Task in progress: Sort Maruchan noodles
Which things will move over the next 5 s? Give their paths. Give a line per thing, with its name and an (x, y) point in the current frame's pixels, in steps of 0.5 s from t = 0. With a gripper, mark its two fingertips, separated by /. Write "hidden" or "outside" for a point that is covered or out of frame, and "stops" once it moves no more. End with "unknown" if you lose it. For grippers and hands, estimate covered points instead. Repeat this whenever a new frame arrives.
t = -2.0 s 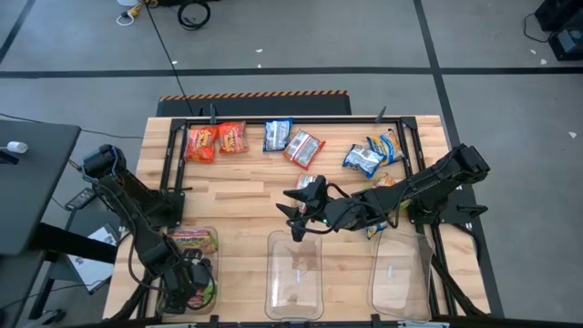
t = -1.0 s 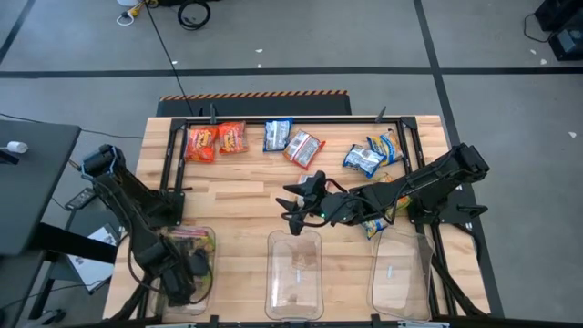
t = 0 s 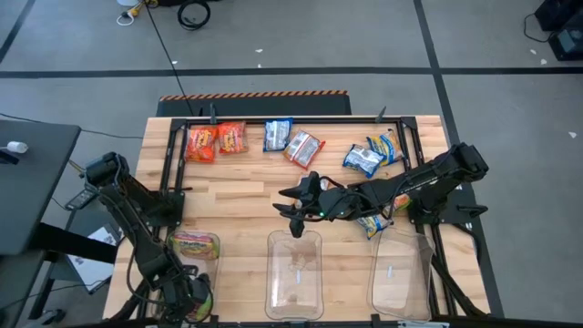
green and pink noodle packet: (195, 250) (194, 251) (194, 251) (193, 258) (192, 265) (192, 266) (193, 265) (193, 265) (192, 265) (195, 262) (196, 260)
robot's left gripper: (186, 308)/(183, 317) (189, 306)/(186, 316) (186, 305)/(182, 320) (184, 302)/(180, 317) (190, 268)/(191, 281) (196, 258)/(197, 272) (189, 255)/(189, 269) (188, 266)/(187, 275) (183, 274)/(183, 275) (185, 249)/(185, 249) (190, 264)/(190, 265)
robot's right gripper: (273, 205)/(279, 193) (274, 211)/(279, 199) (278, 218)/(282, 205) (278, 218)/(282, 205) (283, 222)/(287, 209) (284, 220)/(288, 207) (286, 220)/(290, 207) (286, 223)/(291, 210) (286, 220)/(291, 208) stops

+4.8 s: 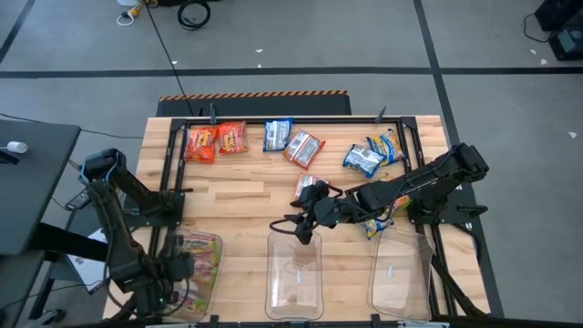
green and pink noodle packet: (388, 194) (388, 194) (388, 194) (388, 194) (388, 194) (388, 195) (387, 193) (367, 179) (307, 150) (302, 148) (302, 142)
robot's left gripper: (190, 266)/(190, 267) (189, 253)/(189, 254) (191, 250)/(192, 257) (189, 245)/(193, 256) (200, 240)/(207, 252) (256, 193)/(262, 204) (272, 146)/(278, 159) (272, 146)/(278, 159) (284, 164)/(292, 179) (290, 148)/(302, 163) (296, 134)/(308, 149)
robot's right gripper: (285, 217)/(291, 205) (287, 216)/(294, 205) (303, 212)/(311, 201) (334, 181)/(343, 169) (347, 158)/(359, 150) (373, 193)/(384, 185) (369, 191)/(378, 187) (363, 166)/(364, 166) (312, 142)/(312, 142) (305, 140)/(305, 140) (308, 136)/(308, 136)

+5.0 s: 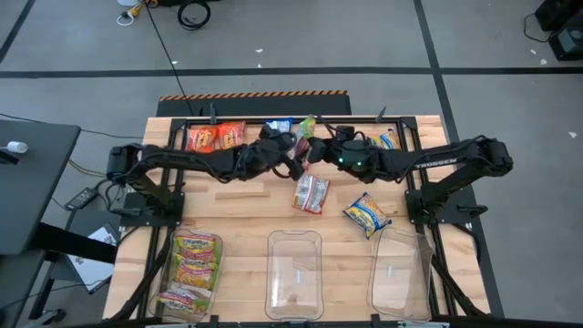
green and pink noodle packet: (302, 142) (305, 144) (308, 145) (308, 150) (257, 222) (202, 283) (188, 297) stops
robot's left gripper: (296, 134)/(308, 149) (305, 142)/(314, 158) (304, 142)/(311, 153) (301, 151)/(305, 160) (228, 223)/(226, 232) (190, 265)/(184, 274) (187, 286)/(181, 295) (197, 279)/(190, 294) (186, 279)/(182, 297) (203, 250)/(202, 266) (188, 278)/(186, 284)
robot's right gripper: (308, 136)/(308, 136) (304, 139)/(304, 139) (304, 143)/(304, 143) (316, 127)/(322, 123) (337, 142)/(344, 133) (328, 153)/(337, 145) (326, 166)/(334, 157) (326, 170)/(334, 161) (331, 183)/(338, 172) (333, 189)/(340, 177) (337, 189)/(344, 177)

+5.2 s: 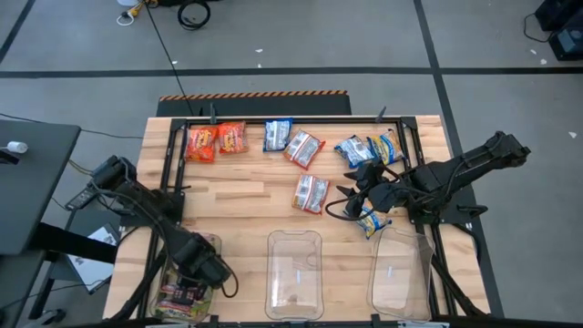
red-orange noodle packet: (311, 194) (311, 194) (311, 194) (295, 194) (280, 195) (265, 195) (265, 195) (266, 195) (256, 196) (254, 207) (264, 232)
robot's left gripper: (187, 284)/(187, 285) (181, 289)/(181, 291) (211, 259)/(212, 267) (279, 196)/(282, 204) (279, 177)/(282, 185) (261, 171)/(269, 180) (267, 187)/(278, 192) (271, 192)/(282, 198) (254, 194)/(255, 196) (265, 184)/(266, 184) (260, 210)/(260, 211)
robot's right gripper: (337, 187)/(344, 176) (337, 189)/(344, 178) (343, 191)/(349, 179) (344, 197)/(348, 184) (331, 205)/(331, 193) (291, 193)/(294, 183) (335, 167)/(341, 156) (362, 149)/(371, 141) (360, 150)/(369, 142) (357, 153)/(365, 144) (344, 171)/(350, 161)

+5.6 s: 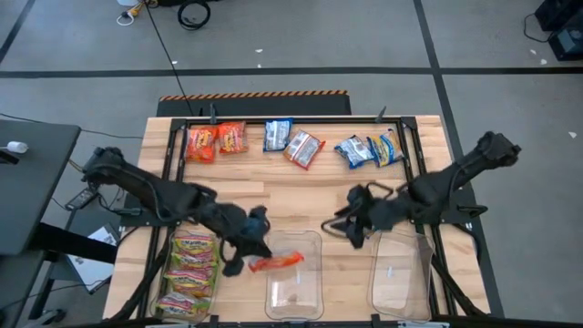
red-orange noodle packet: (276, 261) (287, 284) (295, 303) stops
robot's left gripper: (271, 257)/(271, 258) (296, 294)/(296, 295) (292, 295)/(292, 296) (294, 304)/(294, 305) (294, 300)/(292, 306) (292, 287)/(289, 296) (270, 248)/(269, 258) (272, 208)/(275, 219) (245, 181)/(250, 191) (221, 155)/(228, 164) (214, 150)/(221, 159)
robot's right gripper: (331, 228)/(335, 217) (338, 275)/(344, 265) (340, 291)/(346, 282) (339, 289)/(345, 280) (338, 288)/(344, 279) (336, 286)/(342, 277) (324, 269)/(330, 258) (310, 223)/(317, 213) (316, 166)/(318, 154) (312, 168)/(310, 157) (303, 162)/(304, 160)

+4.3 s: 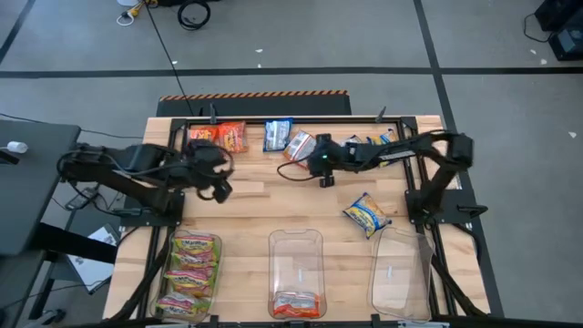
red-orange noodle packet: (303, 149) (300, 147) (300, 156) (291, 169) (291, 186) (293, 193) (293, 193) (294, 191) (295, 191) (293, 202) (291, 212)
robot's left gripper: (228, 161)/(235, 170) (214, 150)/(221, 159) (216, 153)/(223, 163) (235, 154)/(238, 166) (261, 160)/(260, 177) (275, 189)/(269, 205) (291, 200)/(284, 213) (288, 198)/(281, 209) (284, 195)/(283, 197) (286, 185)/(286, 185) (280, 194)/(280, 194)
robot's right gripper: (311, 166)/(310, 155) (307, 164)/(307, 157) (299, 165)/(299, 165) (285, 162)/(285, 162) (287, 163)/(287, 163) (334, 179)/(334, 178) (357, 168)/(357, 168) (355, 171)/(355, 171) (352, 177)/(352, 177) stops

